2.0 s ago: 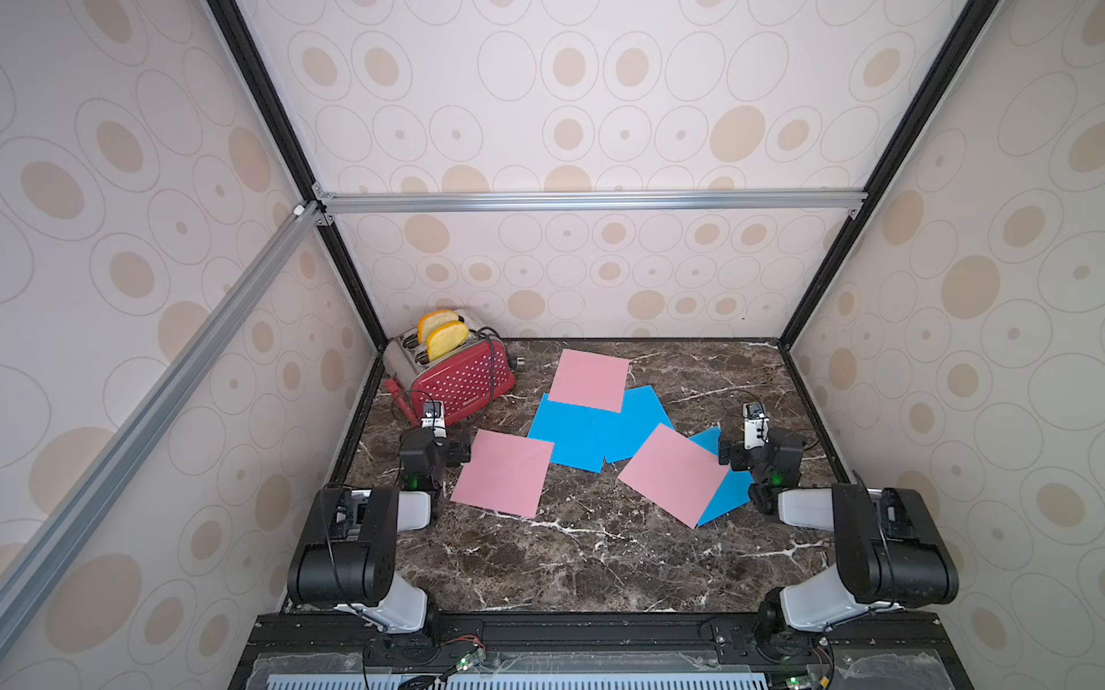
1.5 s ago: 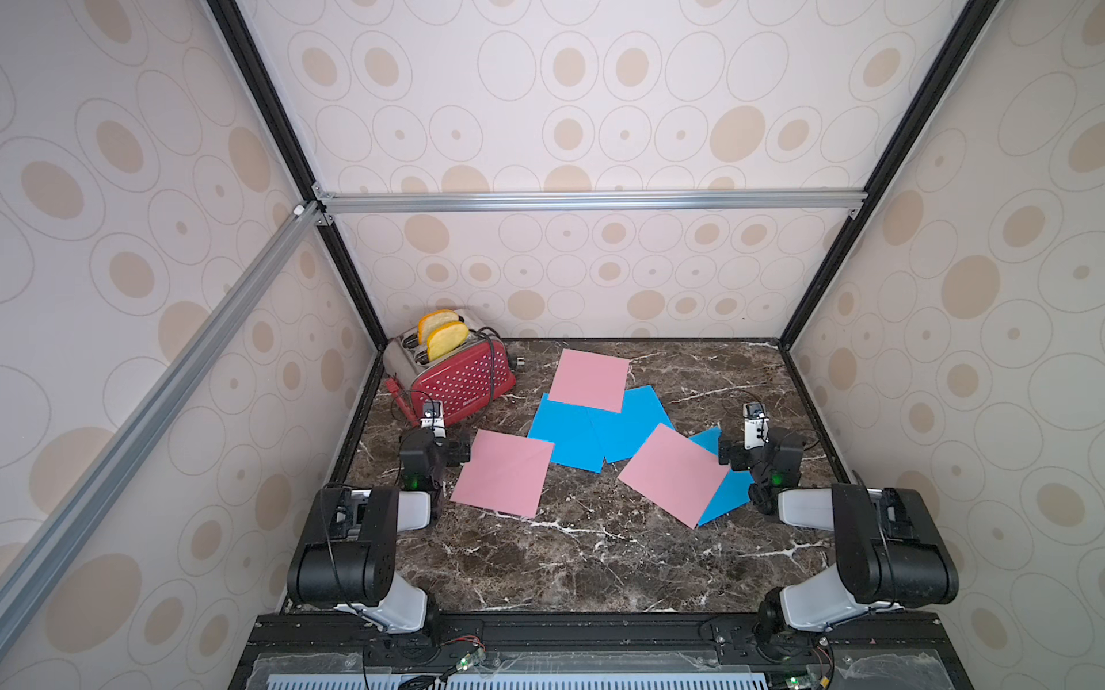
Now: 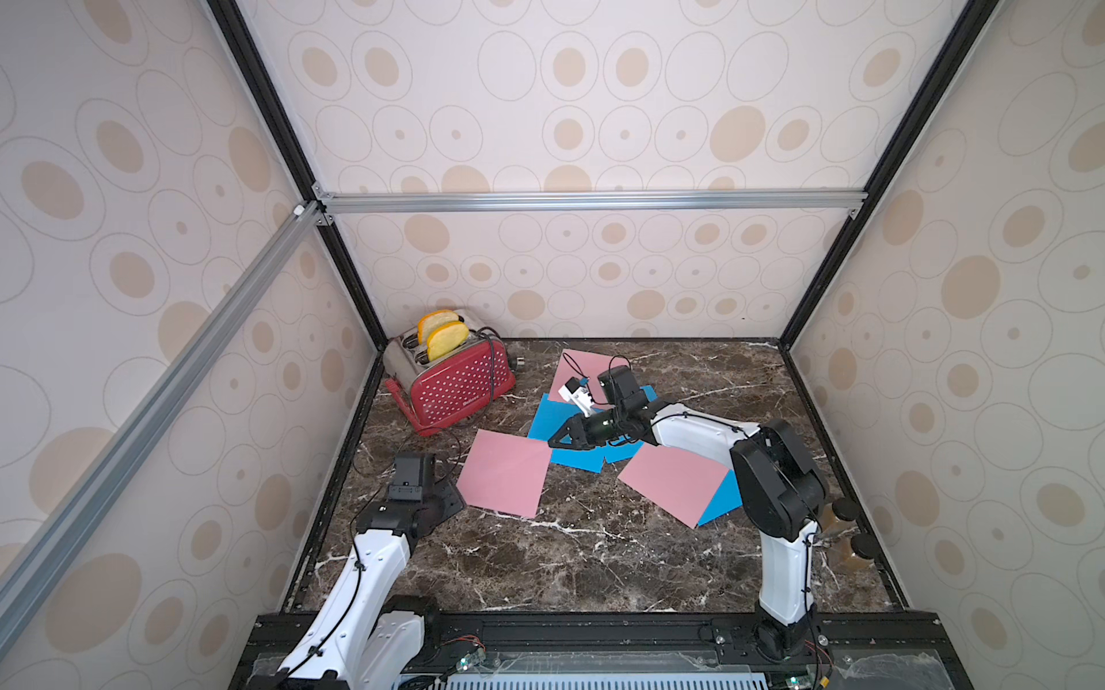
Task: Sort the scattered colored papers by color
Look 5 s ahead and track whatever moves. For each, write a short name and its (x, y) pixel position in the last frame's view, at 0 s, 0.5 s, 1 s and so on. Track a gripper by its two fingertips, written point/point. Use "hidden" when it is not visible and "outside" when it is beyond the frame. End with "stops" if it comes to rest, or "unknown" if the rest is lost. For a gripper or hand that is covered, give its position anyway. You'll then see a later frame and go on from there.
robot's left gripper: (432, 510)/(457, 494) (436, 514)/(460, 496) (437, 512)/(461, 494) (443, 509)/(468, 493) (450, 499)/(474, 482) (465, 489)/(485, 469) (451, 511)/(476, 490) (455, 501)/(477, 481) (478, 484)/(495, 466) (465, 504)/(487, 485) (452, 509)/(476, 490)

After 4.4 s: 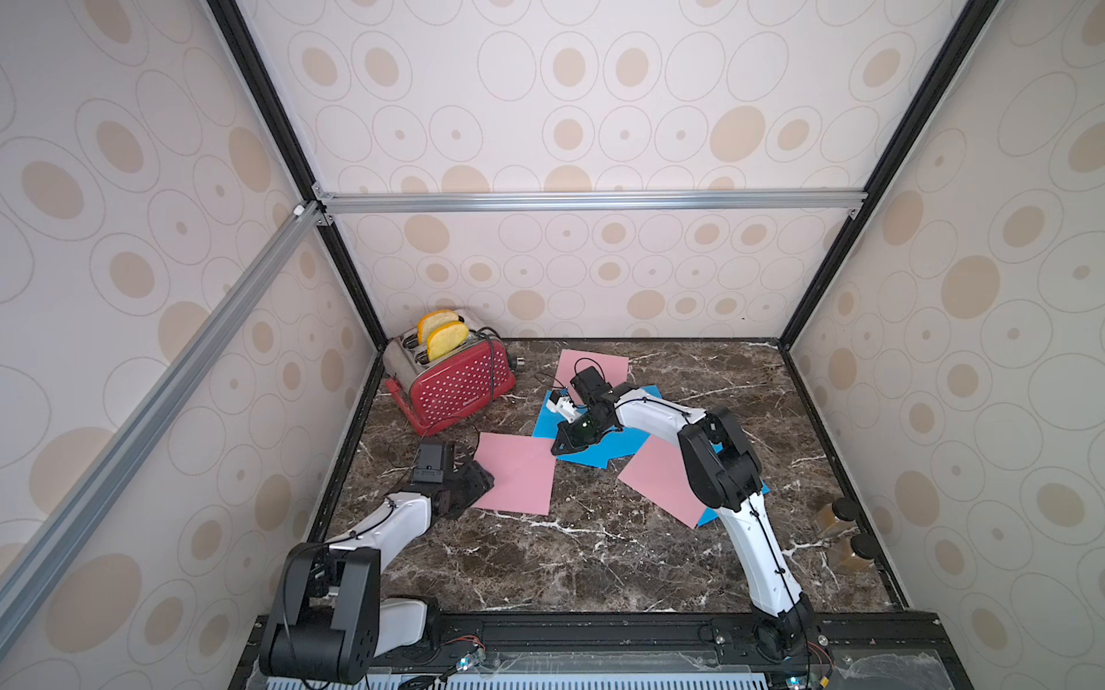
robot's left gripper: (470, 497)/(491, 478) (457, 507)/(480, 488) (455, 505)/(479, 486) (471, 503)/(493, 484) (496, 491)/(515, 472) (499, 489)/(516, 469) (498, 492)/(508, 466) (499, 493)/(501, 462) (493, 504)/(493, 470) (497, 487)/(504, 465) (493, 493)/(494, 493)

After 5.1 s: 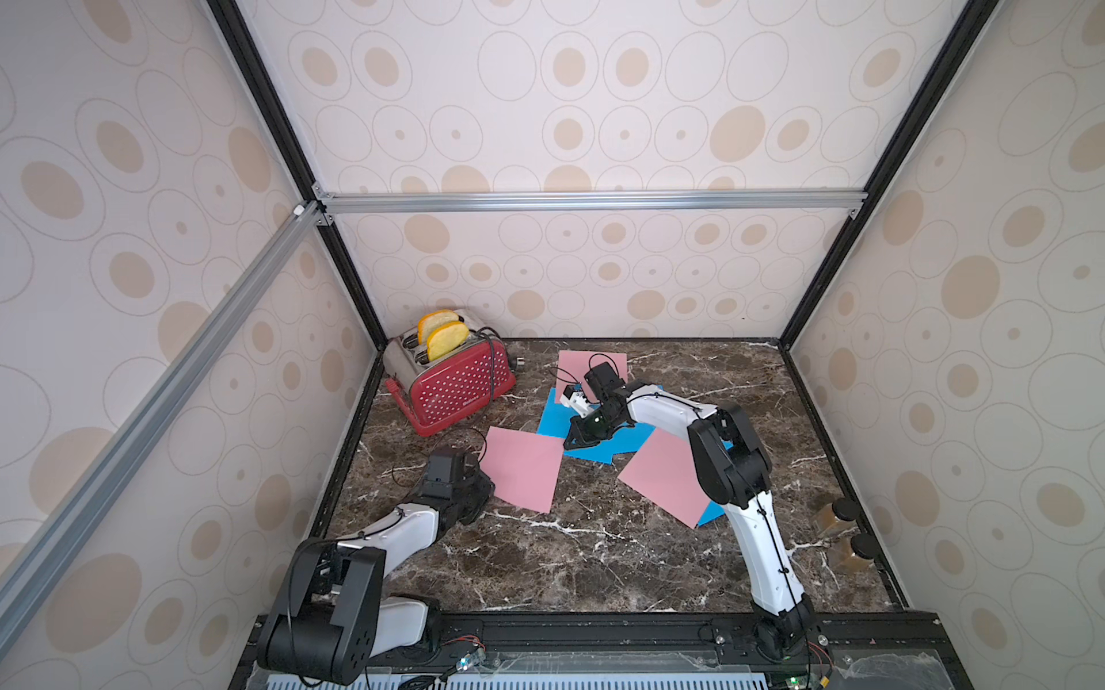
pink paper sheet: (521, 467) (523, 467) (537, 510) (519, 532) (503, 540) (499, 533) (500, 531) (501, 531) (500, 531) (495, 531) (491, 531)
robot's left gripper: (493, 488)/(494, 488) (506, 461)/(506, 461) (508, 502)/(508, 502) (486, 515)/(486, 515) (472, 515)/(473, 515) (472, 502)/(473, 502) (474, 499)/(474, 499) (475, 499)/(476, 500) (477, 501)/(477, 501) (464, 496)/(476, 498) (455, 470)/(470, 472)
robot's right gripper: (566, 446)/(567, 446) (594, 408)/(601, 406) (615, 413)/(624, 411) (601, 441)/(606, 442) (571, 453)/(575, 453) (549, 482)/(550, 482) (538, 497)/(538, 497) stops

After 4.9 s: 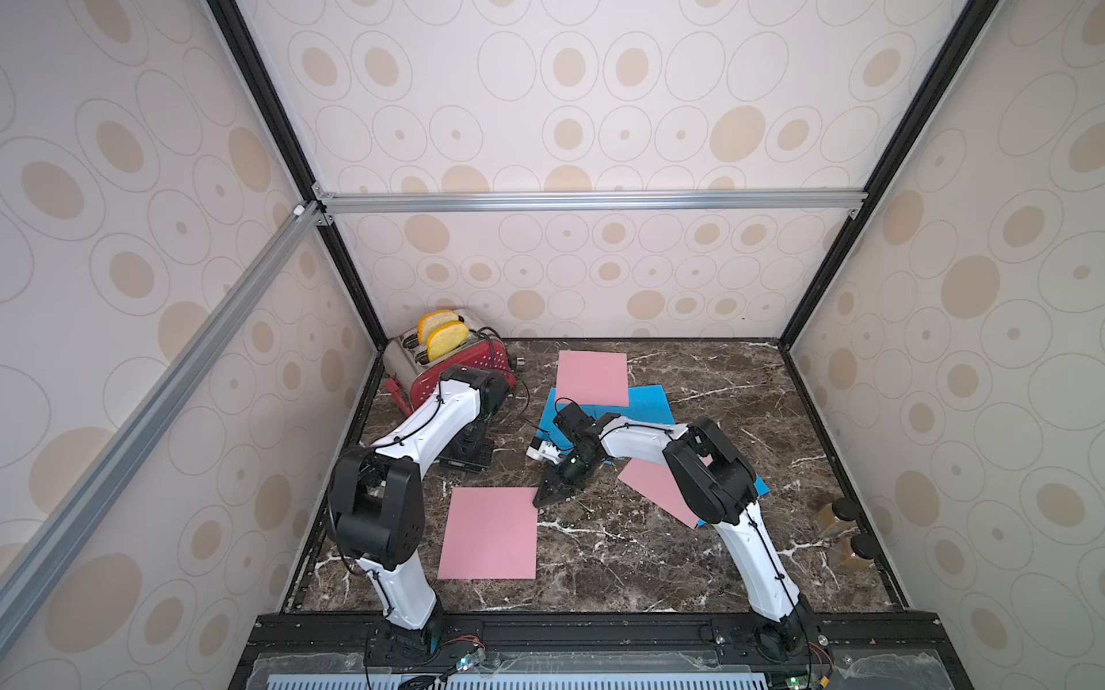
robot's left gripper: (449, 477)/(465, 481) (481, 453)/(496, 451) (568, 465)/(582, 463) (584, 476)/(599, 475) (590, 479)/(604, 478) (596, 479)/(609, 478) (611, 481)/(625, 480) (623, 479)/(637, 477) (629, 473)/(643, 471) (628, 463)/(642, 462) (617, 450)/(632, 451)
robot's right gripper: (536, 505)/(537, 505) (565, 463)/(565, 463) (680, 463)/(681, 463) (723, 463)/(736, 465) (718, 465)/(727, 467) stops

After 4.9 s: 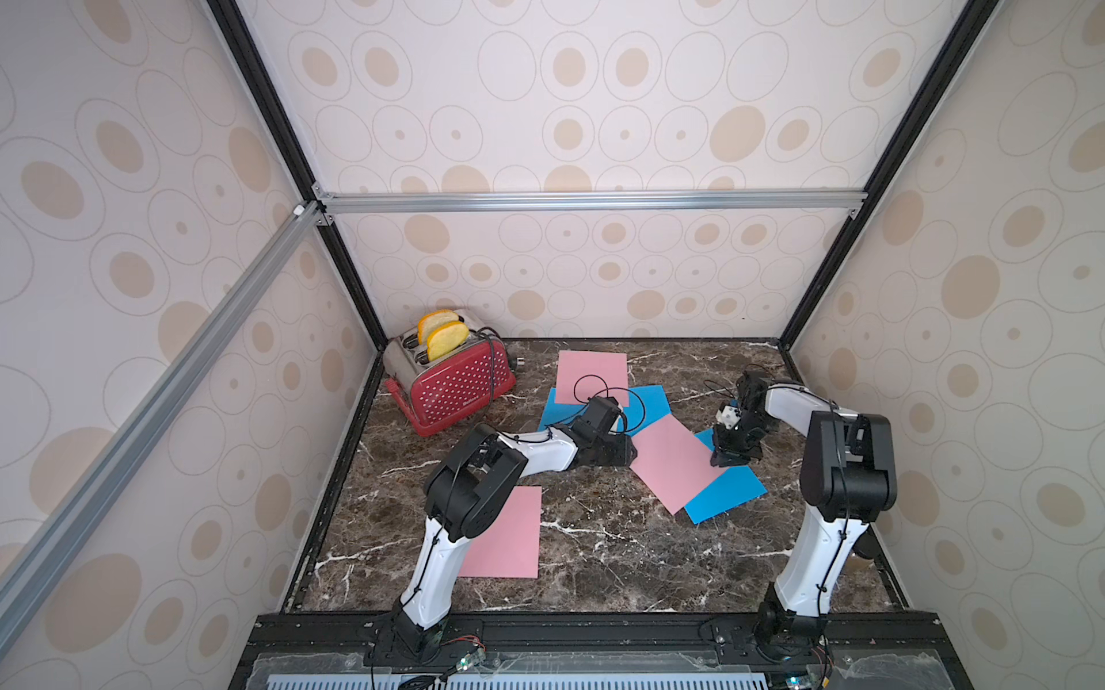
blue paper sheet: (580, 426) (578, 428) (585, 432) (594, 436) (601, 440) stops
robot's left gripper: (620, 453)/(635, 453) (610, 452)/(625, 452) (617, 454)/(632, 454) (643, 452)/(656, 449) (671, 425)/(681, 418) (662, 442)/(674, 437) (625, 449)/(643, 451) (607, 445)/(626, 449) (614, 455)/(633, 456) (620, 451)/(638, 451) (601, 434)/(620, 436)

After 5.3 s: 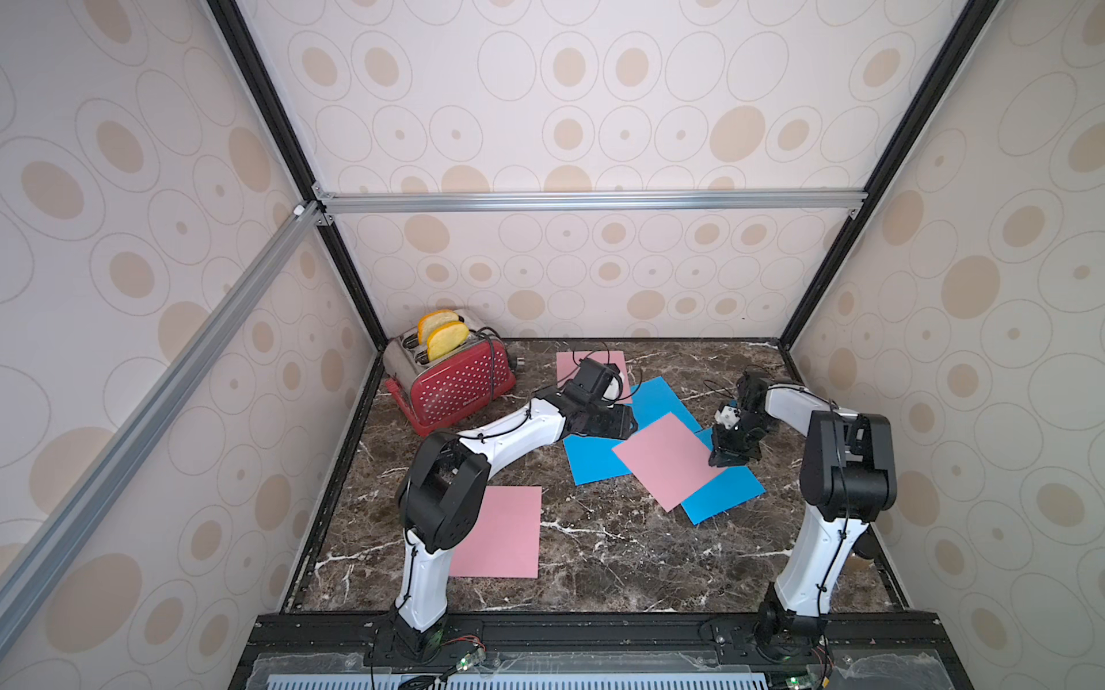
robot's left gripper: (618, 427)/(638, 429) (624, 476)/(644, 477) (628, 482)/(648, 481) (641, 476)/(659, 470) (648, 486)/(663, 475) (657, 501)/(670, 485) (648, 505)/(664, 489) (613, 496)/(636, 490) (617, 492)/(640, 490) (640, 493)/(660, 487) (664, 484)/(675, 471)

